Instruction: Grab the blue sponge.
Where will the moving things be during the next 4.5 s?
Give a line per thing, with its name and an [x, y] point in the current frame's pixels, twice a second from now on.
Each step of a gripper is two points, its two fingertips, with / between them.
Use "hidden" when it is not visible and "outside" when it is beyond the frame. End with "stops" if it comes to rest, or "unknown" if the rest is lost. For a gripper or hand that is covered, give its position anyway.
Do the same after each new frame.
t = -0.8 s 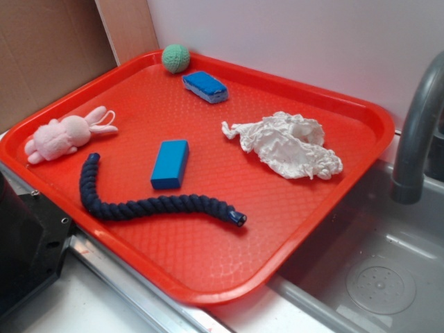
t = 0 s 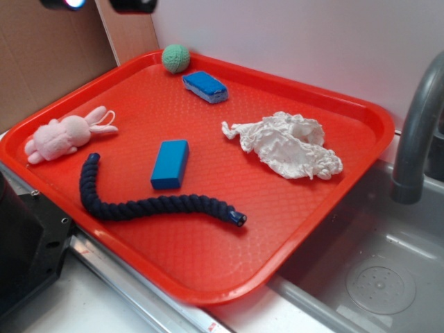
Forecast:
blue sponge: [205, 87] [205, 87] [205, 87] [205, 87] [205, 87] [208, 86] [198, 79] [148, 40] [109, 12] [101, 8]
robot's right gripper: [84, 10]/[140, 12] [131, 27]/[189, 13] [151, 54]/[202, 39] [151, 53]/[202, 37] [178, 74]/[225, 61] [192, 93]/[237, 83] [194, 96]/[228, 92] [127, 36]/[160, 35] [120, 15]/[145, 21] [107, 3]/[130, 10]

